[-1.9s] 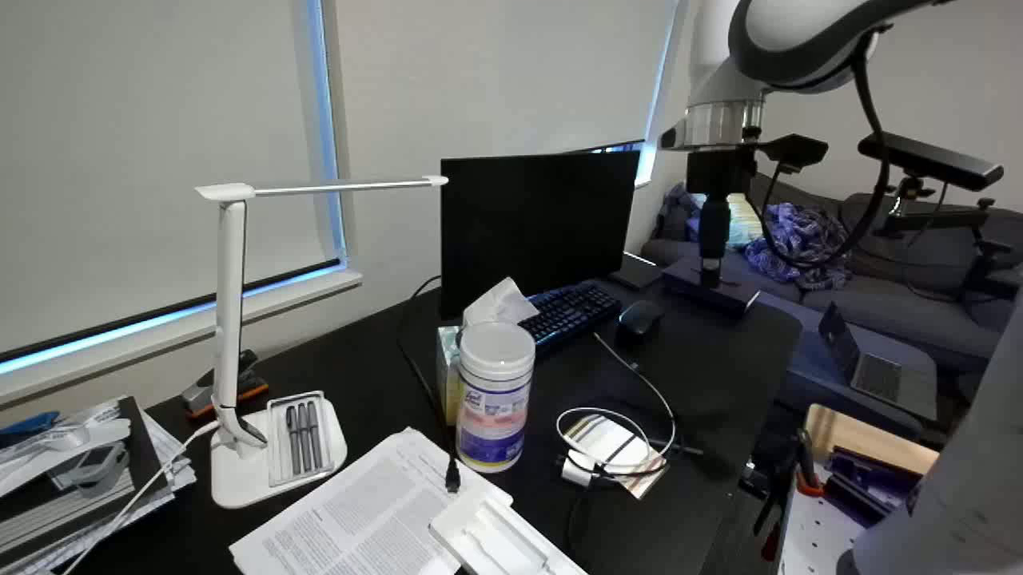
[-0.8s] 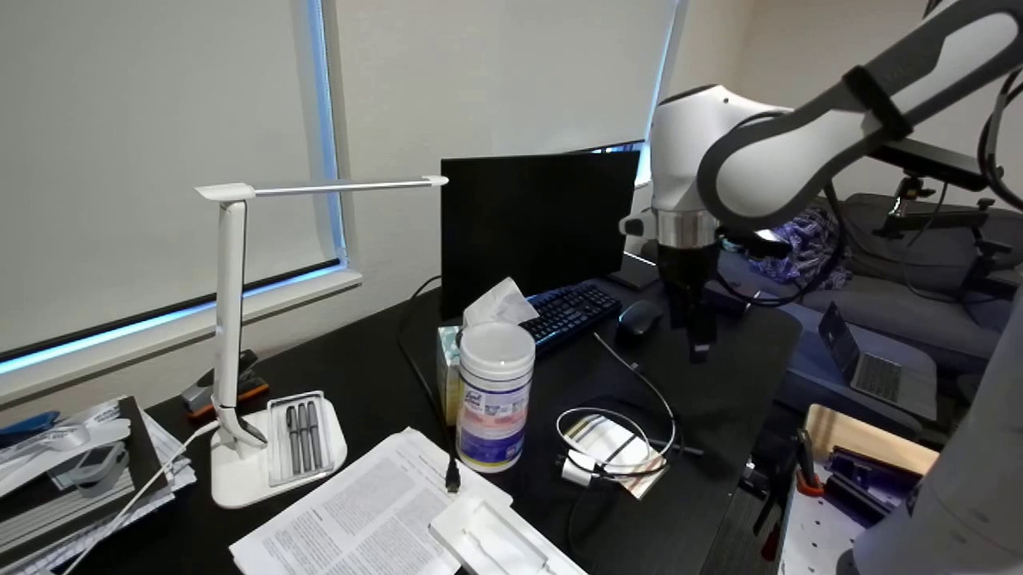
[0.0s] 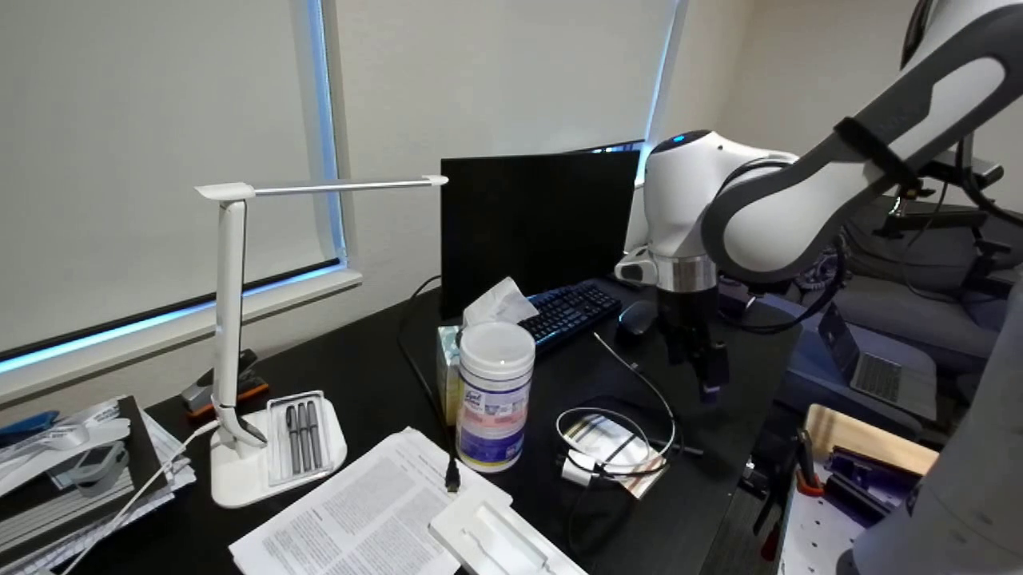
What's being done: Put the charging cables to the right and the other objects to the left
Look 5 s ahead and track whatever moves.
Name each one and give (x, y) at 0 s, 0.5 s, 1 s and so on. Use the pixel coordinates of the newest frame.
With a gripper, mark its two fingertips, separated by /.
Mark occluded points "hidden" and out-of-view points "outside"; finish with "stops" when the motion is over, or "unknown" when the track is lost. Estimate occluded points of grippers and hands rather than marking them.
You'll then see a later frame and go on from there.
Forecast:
white charger with cable: (615, 434) (615, 434) (615, 434) (617, 436) (620, 441) (620, 442) (619, 438) (638, 429) (658, 396) (678, 334) (695, 294)
black charging cable: (615, 466) (615, 466) (615, 466) (617, 467) (622, 470) (623, 469) (622, 460) (631, 428) (652, 383) (680, 322) (692, 275)
striped notebook: (617, 454) (617, 454) (617, 454) (621, 458) (631, 470) (626, 463) (622, 455) (636, 457) (647, 459) stops
gripper: (678, 364)/(706, 399) (648, 421)/(682, 459) (644, 462)/(688, 499) (643, 465)/(684, 498) (653, 479)/(672, 494) (663, 486)/(666, 488) (658, 475)/(661, 477) (662, 444)/(664, 446) (682, 371)/(684, 372) (697, 300)/(699, 301) (710, 235)/(711, 236)

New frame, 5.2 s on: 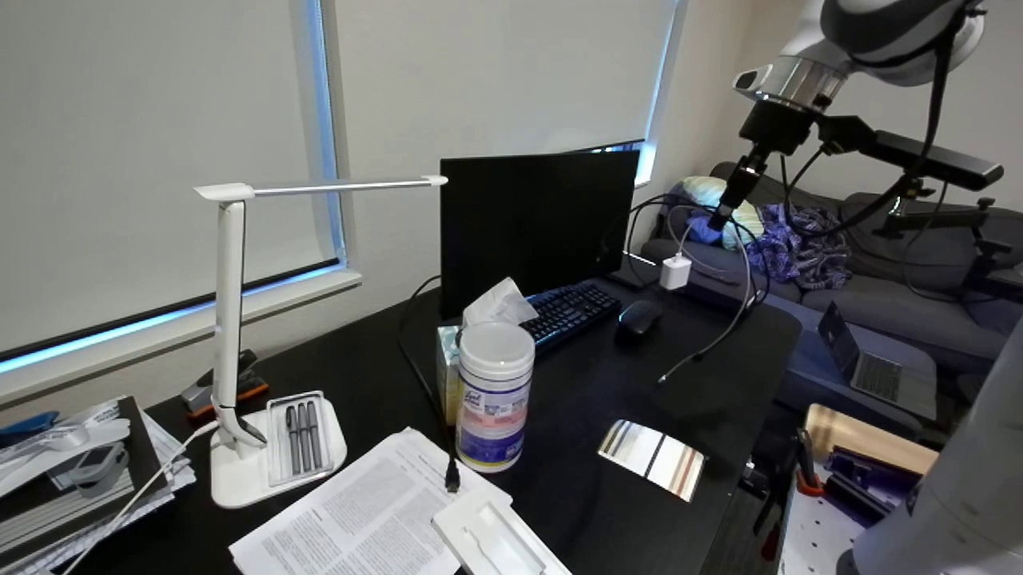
white charger with cable: (702, 286) (710, 296) (718, 307) (707, 310) (713, 317) (725, 323) (721, 318) (713, 310) (707, 296) (699, 286) (693, 290)
black charging cable: (702, 265) (714, 278) (723, 297) (715, 299) (720, 308) (734, 319) (729, 316) (720, 310) (709, 298) (700, 290) (695, 295)
gripper: (714, 230)/(714, 230) (715, 247)/(714, 247) (726, 264)/(725, 264) (720, 265)/(719, 265) (711, 291)/(710, 292) (738, 293)/(736, 294) (736, 284)/(734, 285) (717, 280)/(715, 279) (713, 265)/(711, 264) (703, 248)/(701, 248) (698, 259)/(696, 258)

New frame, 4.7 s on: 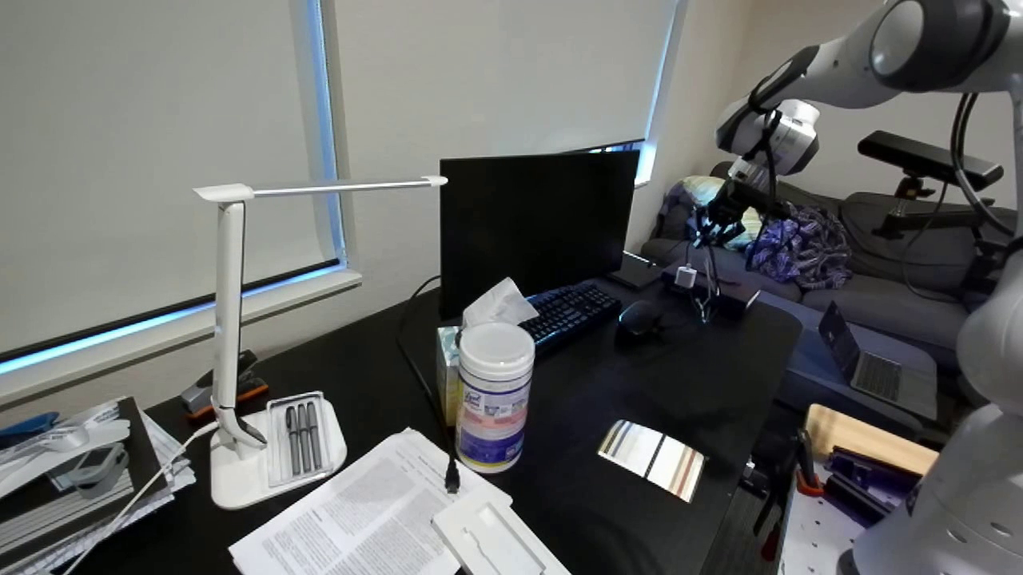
white charger with cable: (695, 283) (691, 296) (682, 308) (671, 315) stops
black charging cable: (697, 287) (693, 301) (688, 313) stops
gripper: (699, 250)/(697, 249) (701, 270)/(699, 270) (711, 277)/(695, 271) (724, 244)/(693, 233) (702, 206)/(671, 196) (672, 210)/(646, 205) (732, 279)/(721, 289) (757, 322)/(756, 339) (754, 325)/(754, 341) (740, 371)/(743, 387) (725, 385)/(727, 407)

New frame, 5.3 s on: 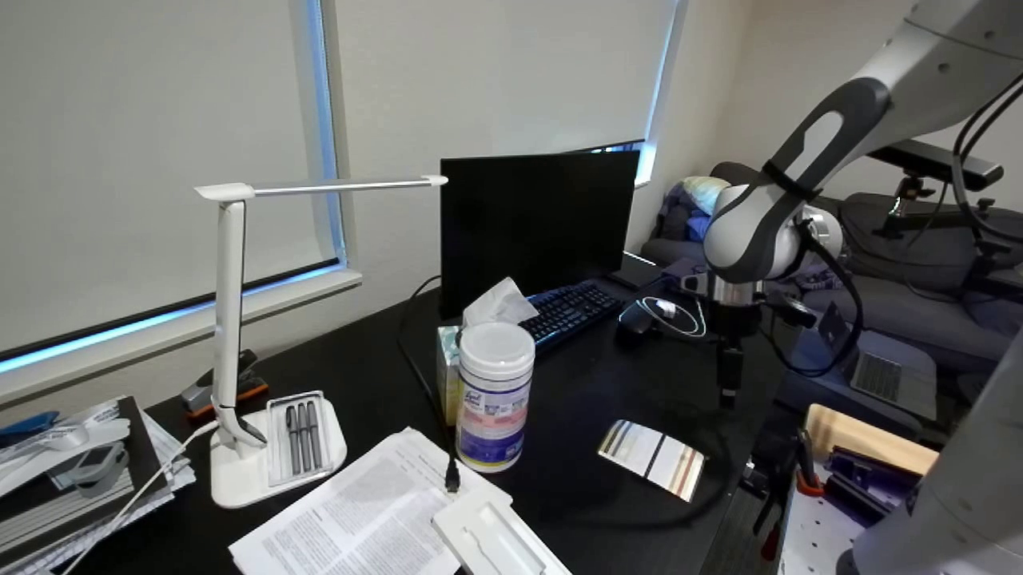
striped notebook: (652, 460) (652, 460) (652, 460) (652, 460) (652, 460) (652, 460) (651, 463) (648, 469) (649, 459) (650, 441) (652, 423)
gripper: (724, 386)/(726, 407) (723, 411)/(727, 431) (713, 427)/(721, 449) (698, 436)/(709, 458) (691, 438)/(704, 459) (685, 442)/(698, 462) (681, 449)/(692, 466) (682, 459)/(687, 467) (683, 462)/(683, 462) (685, 451)/(686, 451) (690, 422)/(690, 423)

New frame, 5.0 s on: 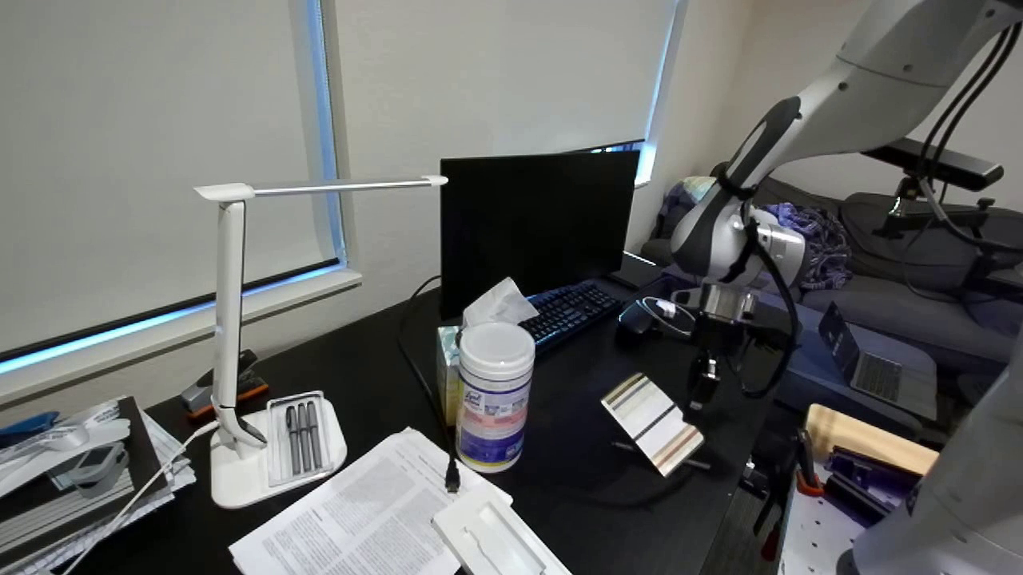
striped notebook: (652, 423) (652, 427) (651, 430) (651, 433) (651, 433) (651, 433) (651, 435) (650, 441) (649, 449) (648, 435) (648, 390)
black pen: (662, 455) (662, 454) (662, 453) (662, 452) (662, 452) (662, 452) (662, 453) (662, 454) (663, 456) (663, 451) (664, 426)
gripper: (690, 422)/(690, 423) (684, 363)/(684, 363) (677, 342)/(676, 344) (683, 379)/(681, 390) (679, 389)/(676, 402) (667, 407)/(665, 420) (664, 419)/(665, 428) (663, 427)/(664, 432) (664, 432)/(664, 433) (665, 420)/(665, 420) (663, 368)/(663, 369)

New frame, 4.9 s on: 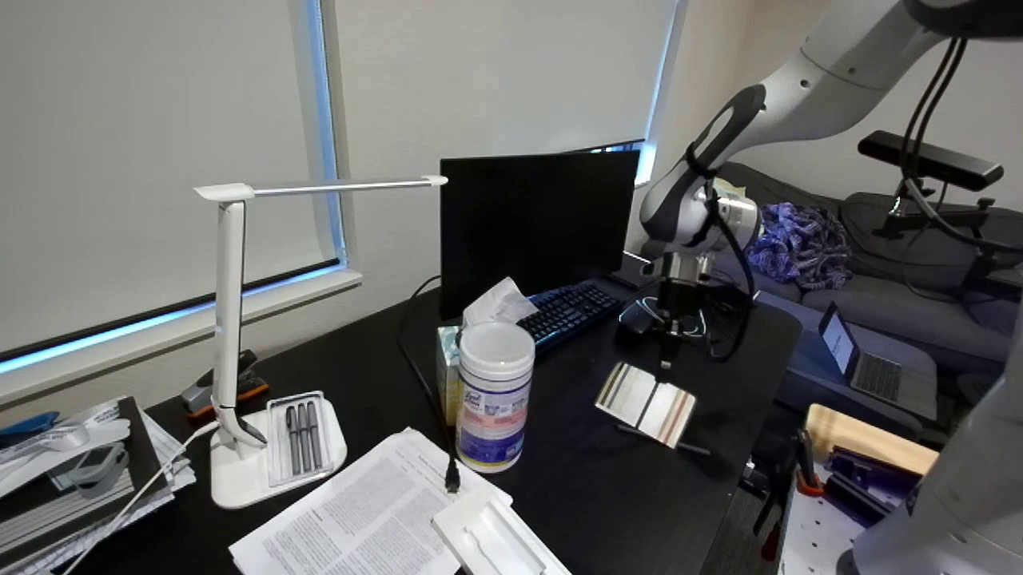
striped notebook: (646, 404) (652, 357) (656, 335) (665, 336) (666, 344) stops
black pen: (663, 439) (665, 407) stops
gripper: (663, 383)/(663, 384) (662, 331)/(662, 331) (663, 308)/(662, 308) (667, 306)/(667, 307) (670, 361)/(669, 362) (674, 383)/(667, 392) (682, 380)/(670, 399) (683, 381)/(677, 405) (671, 390)/(679, 416) (671, 406)/(677, 417) (676, 409)/(678, 412)

